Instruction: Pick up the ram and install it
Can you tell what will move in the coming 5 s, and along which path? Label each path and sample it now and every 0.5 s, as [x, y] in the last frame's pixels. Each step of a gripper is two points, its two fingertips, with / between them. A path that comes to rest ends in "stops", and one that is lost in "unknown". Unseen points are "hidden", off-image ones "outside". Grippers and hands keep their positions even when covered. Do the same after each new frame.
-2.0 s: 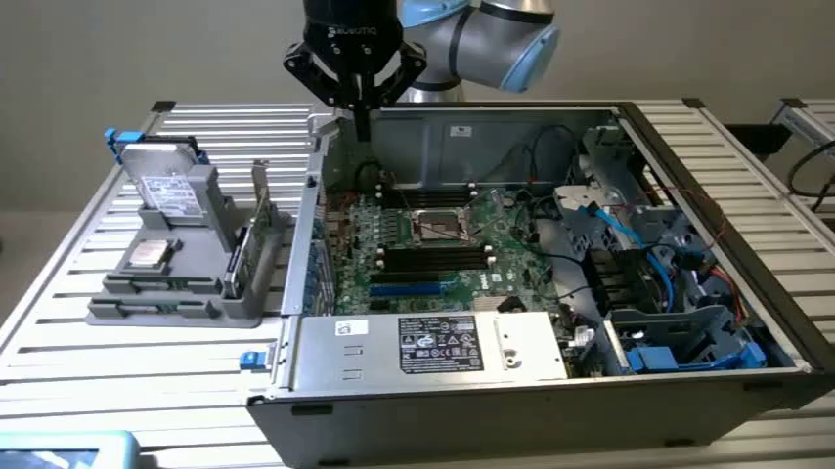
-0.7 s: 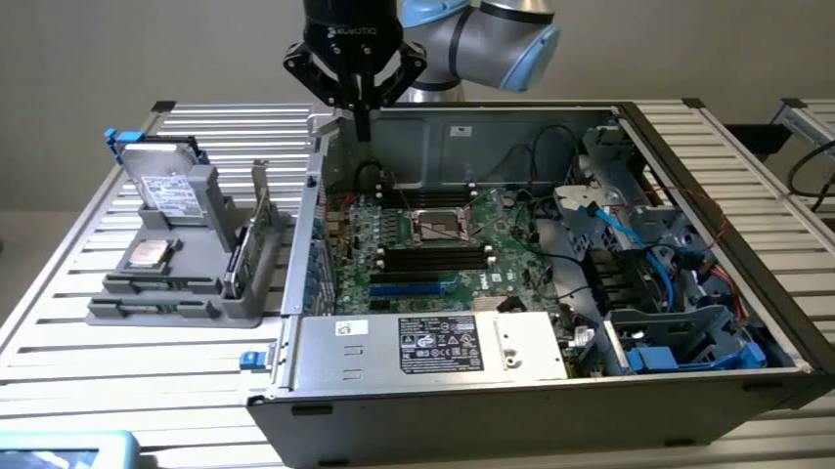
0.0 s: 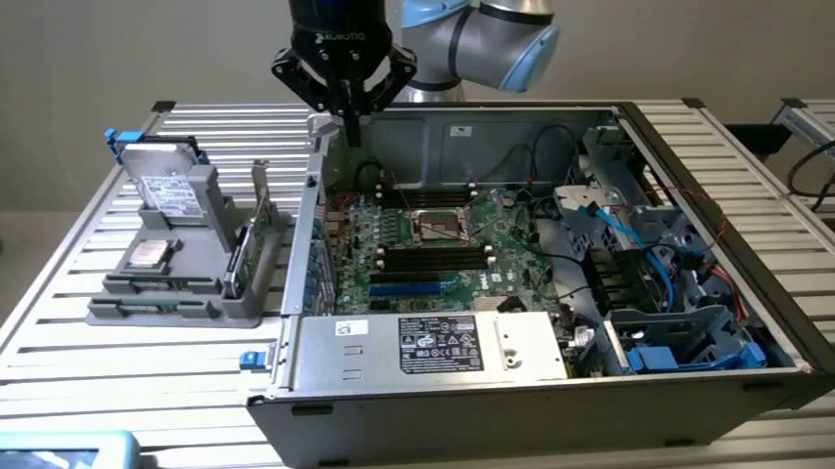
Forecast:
gripper: [352, 142]/[352, 142] [337, 146]/[337, 146] [316, 149]/[316, 148] [293, 152]/[292, 152] [271, 160]/[271, 160] [256, 170]/[256, 170] [243, 179]/[242, 179] [223, 186]/[222, 186] [202, 194]/[201, 194] [180, 198]/[179, 198] [157, 199]/[157, 199]

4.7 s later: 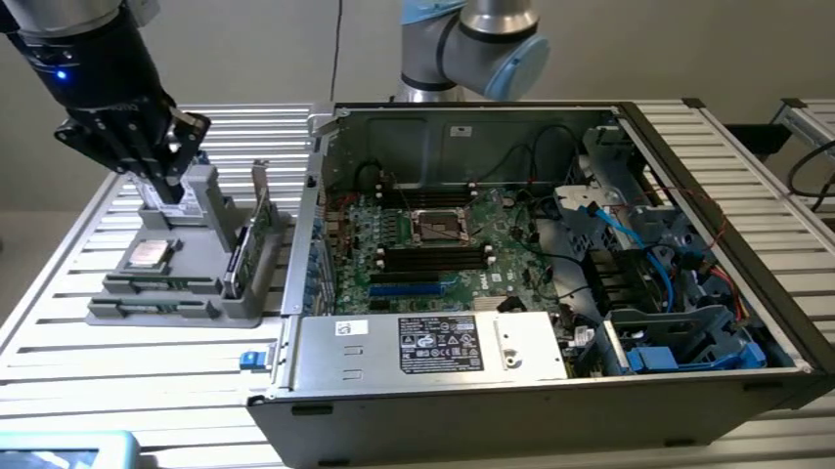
gripper: [171, 198]/[171, 198] [149, 200]/[148, 200] [126, 200]/[125, 200] [105, 201]/[105, 201] stops

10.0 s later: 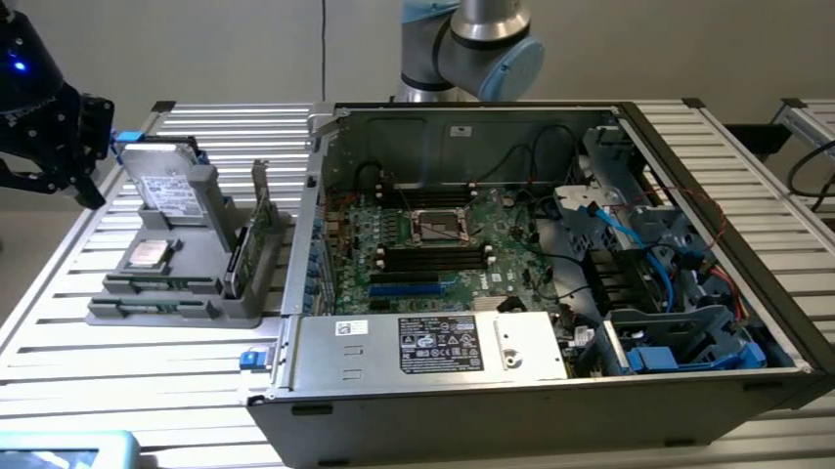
gripper: [94, 204]/[93, 204] [95, 205]/[94, 205] [95, 206]/[94, 206] [94, 207]/[94, 207] [94, 207]/[93, 207] [98, 203]/[90, 213] [104, 201]/[85, 223] [107, 209]/[88, 232] [116, 216]/[98, 238] [120, 222]/[105, 245] [125, 228]/[110, 250]

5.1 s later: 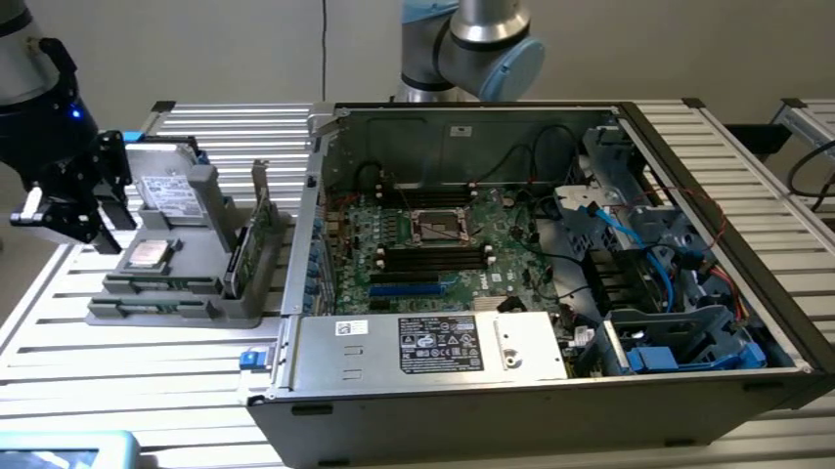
gripper: [126, 229]/[112, 251] [135, 234]/[121, 256] [138, 240]/[125, 262] [141, 248]/[128, 271] [147, 254]/[134, 276] [150, 258]/[138, 281] [154, 266]/[142, 289] [158, 274]/[146, 297] [161, 278]/[150, 301] [164, 283]/[153, 306] [167, 287]/[156, 310]

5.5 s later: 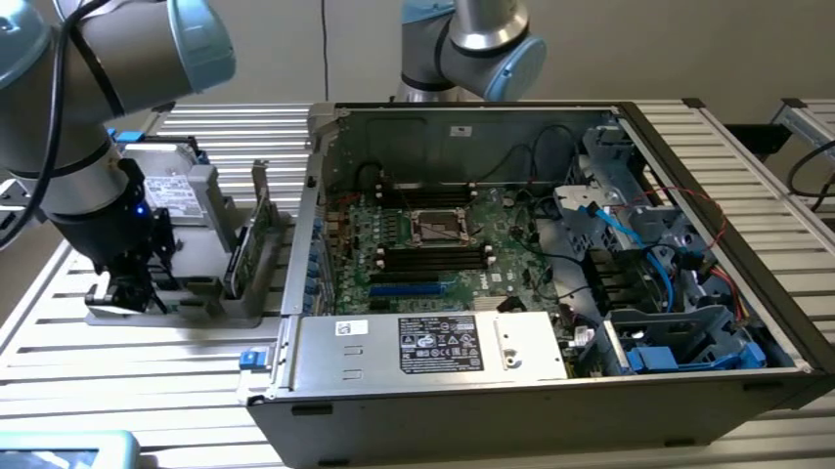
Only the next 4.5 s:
green RAM stick: [153, 309] [153, 309] [153, 309] [150, 304] [146, 298] [142, 292] [133, 281] [124, 270] [115, 258] [104, 244]
gripper: [169, 290]/[158, 313] [168, 291]/[157, 313] [169, 292]/[158, 315] [169, 297]/[161, 313] [164, 301]/[163, 303] [157, 292]/[156, 294] [148, 280]/[147, 282] [139, 268]/[137, 270] [130, 255]/[128, 257] [120, 241]/[118, 243]

